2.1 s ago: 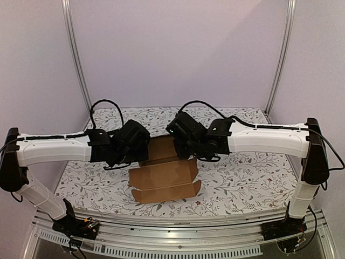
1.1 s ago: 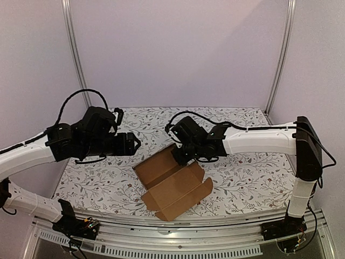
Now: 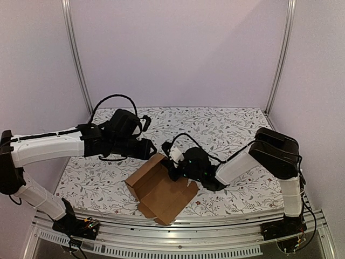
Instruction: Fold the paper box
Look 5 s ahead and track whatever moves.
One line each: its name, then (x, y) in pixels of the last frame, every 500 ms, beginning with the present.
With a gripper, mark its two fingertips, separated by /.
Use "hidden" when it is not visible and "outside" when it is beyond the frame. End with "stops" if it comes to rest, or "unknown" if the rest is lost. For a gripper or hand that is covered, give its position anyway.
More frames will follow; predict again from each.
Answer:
robot's left gripper: (149, 150)/(155, 151) (158, 155)/(160, 155) (163, 157)/(163, 157) (167, 158)/(167, 158) (167, 158)/(167, 158) (167, 159)/(167, 159) (167, 158)/(167, 158) (168, 159)/(168, 159) (168, 159)/(168, 159) (168, 160)/(168, 160) (164, 161)/(166, 161)
robot's right gripper: (162, 160)/(162, 160) (164, 162)/(164, 161) (164, 164)/(164, 163) (164, 166)/(166, 164) (166, 165)/(166, 164) (165, 163)/(165, 163) (165, 163)/(165, 163) (168, 167)/(175, 162) (177, 166)/(186, 158) (191, 171)/(208, 162) (193, 186)/(206, 181)

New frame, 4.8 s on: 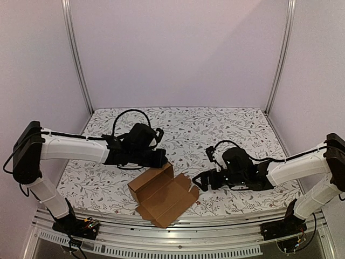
brown cardboard box: (163, 194) (162, 194) (162, 194) (161, 190) (172, 176) (190, 169) (209, 164) (210, 156) (196, 148) (182, 141) (182, 141)
robot's left gripper: (166, 161)/(167, 161) (162, 158)/(166, 159) (152, 154)/(159, 155) (138, 152)/(145, 152) (128, 146)/(135, 146) (123, 142)/(131, 142) (126, 143)/(133, 143) (126, 144)/(133, 144) (125, 147)/(133, 147) (124, 148)/(131, 147) (124, 149)/(132, 149)
robot's right gripper: (193, 180)/(209, 174) (193, 192)/(204, 189) (192, 194)/(197, 193) (193, 188)/(193, 188) (200, 162)/(200, 162) (215, 141)/(215, 141) (229, 139)/(229, 139) (219, 133)/(219, 133) (210, 138)/(209, 130) (204, 140)/(202, 132) (213, 126)/(215, 120)

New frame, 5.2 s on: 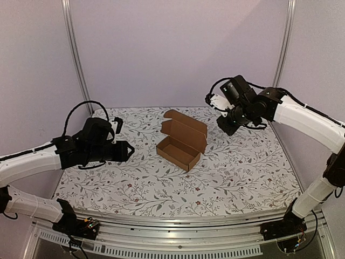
brown cardboard box: (182, 141) (182, 141) (182, 141) (182, 141) (180, 142) (176, 148) (167, 171) (168, 173) (166, 168) stops
robot's left gripper: (125, 150)/(133, 150) (125, 147)/(134, 147) (123, 146)/(132, 146) (120, 145)/(129, 144) (120, 146)/(129, 145) (120, 146)/(130, 146) (125, 151)/(137, 153) (127, 158)/(138, 160) (132, 159)/(142, 161) (131, 158)/(141, 160) (136, 158)/(140, 158)
robot's right gripper: (219, 126)/(224, 121) (209, 144)/(220, 142) (201, 138)/(210, 139) (201, 142)/(208, 143) (203, 143)/(203, 143) (199, 146)/(199, 146) (192, 159)/(192, 159) stops

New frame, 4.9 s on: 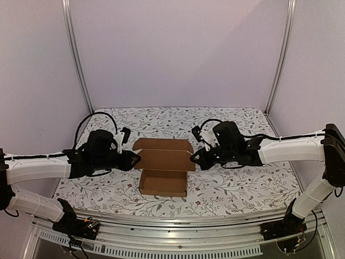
brown cardboard box: (164, 167) (163, 167) (163, 167) (163, 168) (162, 168) (162, 168) (162, 169) (163, 171) (167, 175) (169, 176) (171, 176)
robot's left gripper: (136, 158)/(140, 158) (139, 160)/(140, 160) (140, 159)/(140, 159) (139, 162)/(139, 162) (141, 164)/(141, 164) (141, 164)/(141, 164) (142, 168)/(142, 168) (142, 171)/(142, 171) (146, 171)/(146, 171) (148, 171)/(148, 171) (151, 171)/(151, 171)
robot's right gripper: (191, 159)/(191, 159) (189, 160)/(189, 160) (187, 157)/(187, 157) (186, 161)/(186, 161) (184, 164)/(184, 164) (184, 165)/(184, 165) (182, 168)/(182, 168) (181, 171)/(183, 170) (173, 171)/(185, 167) (186, 168)/(199, 164) (181, 180)/(182, 179)

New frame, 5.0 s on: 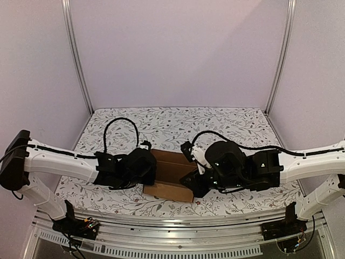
brown cardboard box: (171, 176) (171, 176) (172, 173) (172, 171) (172, 169) (174, 170) (178, 173) (182, 173) (180, 173) (180, 176) (180, 175)
robot's left gripper: (151, 171)/(151, 171) (151, 171)/(152, 171) (153, 170)/(153, 170) (153, 170)/(153, 170) (152, 170)/(152, 171) (151, 172)/(151, 172) (155, 176)/(155, 176) (158, 188)/(158, 188) (152, 180)/(152, 180) (150, 169)/(150, 169) (151, 170)/(152, 170)
robot's right gripper: (180, 182)/(181, 181) (177, 195)/(177, 195) (178, 192)/(178, 192) (179, 188)/(179, 188) (181, 180)/(181, 180) (180, 181)/(180, 181) (190, 197)/(190, 197) (191, 196)/(191, 196) (197, 193)/(205, 191) (214, 172)/(227, 167) (205, 176)/(215, 173)

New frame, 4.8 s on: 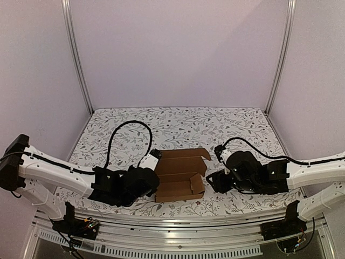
brown cardboard box: (180, 175) (181, 175) (180, 175) (178, 176) (177, 179) (178, 183) (180, 187) (181, 188) (182, 188) (186, 189) (188, 189)
robot's left gripper: (151, 170)/(151, 170) (152, 170)/(152, 170) (152, 169)/(152, 169) (154, 171)/(154, 171) (156, 174)/(156, 174) (156, 180)/(156, 180) (156, 184)/(156, 184) (156, 185)/(156, 185) (158, 185)/(158, 185) (162, 185)/(163, 186) (164, 189)/(173, 190)
robot's right gripper: (207, 178)/(219, 173) (205, 169)/(211, 167) (202, 167)/(202, 167) (199, 171)/(199, 171) (199, 179)/(199, 179) (200, 182)/(200, 182) (195, 185)/(204, 182) (211, 175)/(219, 171) (193, 143)/(193, 143) (180, 155)/(180, 155) (183, 169)/(183, 169)

